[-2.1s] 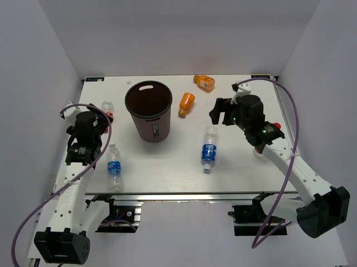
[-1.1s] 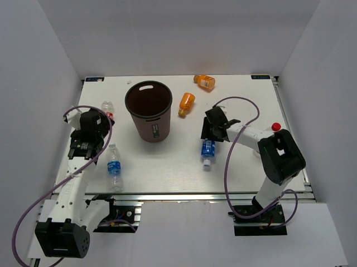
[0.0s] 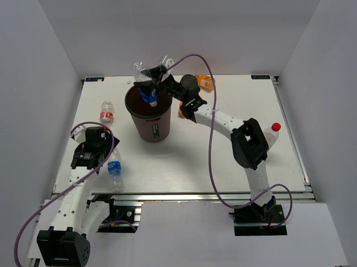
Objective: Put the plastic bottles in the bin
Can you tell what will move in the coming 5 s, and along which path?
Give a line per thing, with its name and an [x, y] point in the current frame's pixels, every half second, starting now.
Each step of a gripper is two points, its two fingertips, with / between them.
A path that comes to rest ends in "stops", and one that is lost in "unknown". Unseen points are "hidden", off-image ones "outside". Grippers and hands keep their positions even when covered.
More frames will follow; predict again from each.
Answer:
clear water bottle with blue label: [145, 85] [148, 105] [151, 106] [151, 107] [150, 108] [151, 108] [151, 108] [152, 108] [149, 109] [143, 113] [143, 114]
clear water bottle with blue label: [114, 168] [115, 168] [118, 167] [116, 148] [107, 85] [145, 73] [145, 91] [150, 110] [149, 116] stops
robot's left gripper: [102, 156]/[114, 141] [107, 166]/[118, 151] [110, 166]/[121, 153] [102, 141]/[111, 130] [97, 66]/[110, 60] [145, 60]/[159, 64] [141, 81]/[156, 84] [130, 81]/[148, 84] [109, 100]/[126, 93] [104, 115]/[121, 105] [93, 117]/[109, 105]
robot's right gripper: [134, 81]/[141, 71] [138, 77]/[148, 59] [178, 117]/[191, 103] [200, 124]/[217, 119] [205, 126]/[223, 122] [204, 127]/[221, 123] [203, 128]/[221, 124] [198, 115]/[215, 114] [193, 97]/[208, 102] [186, 91]/[200, 96] [182, 102]/[192, 105]

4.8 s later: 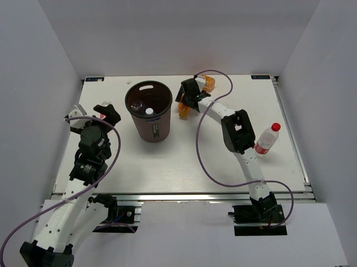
orange juice bottle: [185, 106] [193, 96] [156, 83] hidden hidden hidden hidden hidden hidden hidden hidden
large clear bottle with red cap: [267, 140] [267, 140] [267, 140] [267, 140] [267, 140] [267, 140] [267, 140] [267, 140] [267, 139] [256, 128] [210, 88]
robot's left gripper: [94, 116]/[110, 105] [95, 120]/[110, 108] [96, 124]/[112, 111] [95, 124]/[111, 111] [96, 124]/[112, 112] [102, 124]/[118, 113] [103, 124]/[119, 113] [105, 123]/[122, 113] [106, 124]/[122, 113] [105, 124]/[122, 114] [94, 130]/[109, 115]
robot's right gripper: [180, 99]/[193, 104] [187, 89]/[198, 91] [145, 68]/[158, 62] [145, 92]/[160, 83] [153, 81]/[171, 72] [247, 104]/[268, 111] [271, 128]/[290, 138] [266, 124]/[284, 132] [271, 118]/[286, 125] [270, 108]/[277, 111] [213, 61]/[219, 58]

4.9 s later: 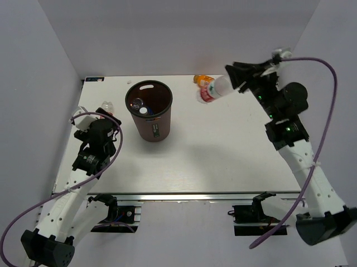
large clear bottle with red cap: [219, 88] [171, 89] [161, 99] [161, 103] stops
small cola bottle with red label: [107, 115] [107, 115] [107, 115] [107, 115] [107, 115] [107, 115] [107, 115] [99, 97] [119, 79] [136, 89] [146, 95]
robot's left gripper: [95, 129]/[110, 115] [91, 131]/[105, 116] [92, 132]/[106, 117] [93, 131]/[108, 117] [93, 121]/[109, 110] [96, 113]/[111, 108] [103, 113]/[114, 110] [97, 98]/[107, 95] [108, 59]/[120, 59] [139, 74]/[150, 74] [129, 73]/[147, 73]
robot's right gripper: [226, 65]/[232, 62] [152, 58]/[157, 53] [148, 86]/[153, 82] [143, 102]/[155, 90] [158, 81]/[174, 67] [189, 99]/[206, 90] [193, 103]/[210, 94] [201, 100]/[218, 94] [211, 95]/[228, 93] [208, 95]/[224, 94] [197, 70]/[212, 71]

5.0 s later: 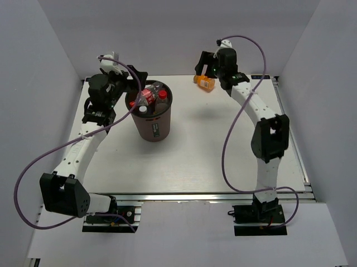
orange juice bottle: [204, 82] [204, 82] [204, 82] [203, 83] [202, 85] [202, 85] [202, 82] [197, 63] [160, 72] [144, 89] [144, 95]
robot's left gripper: [129, 72]/[146, 73] [119, 78]/[138, 78] [119, 84]/[138, 83] [119, 85]/[138, 85] [117, 87]/[136, 86] [115, 88]/[134, 87] [114, 88]/[133, 87] [110, 91]/[129, 88] [104, 106]/[122, 99] [99, 112]/[116, 102] [98, 113]/[115, 103]
robot's right gripper: [196, 68]/[211, 70] [196, 66]/[211, 68] [204, 66]/[218, 71] [200, 72]/[213, 77] [193, 81]/[205, 85] [194, 85]/[206, 89] [196, 84]/[206, 87] [191, 69]/[203, 70] [162, 84]/[170, 74] [148, 105]/[155, 92] [152, 99]/[158, 85]

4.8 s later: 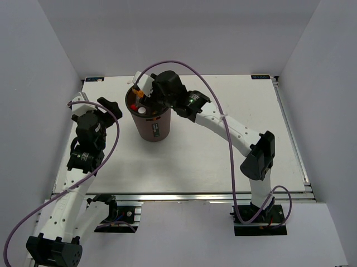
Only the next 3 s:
small cola bottle with red label: [147, 97] hidden hidden [151, 86] [152, 83] stops
robot's right gripper: [150, 102]/[156, 88] [150, 101]/[154, 86] [154, 107]/[153, 91] [156, 104]/[154, 86] [155, 104]/[152, 85] [161, 85]/[170, 64] [219, 108]/[239, 108]

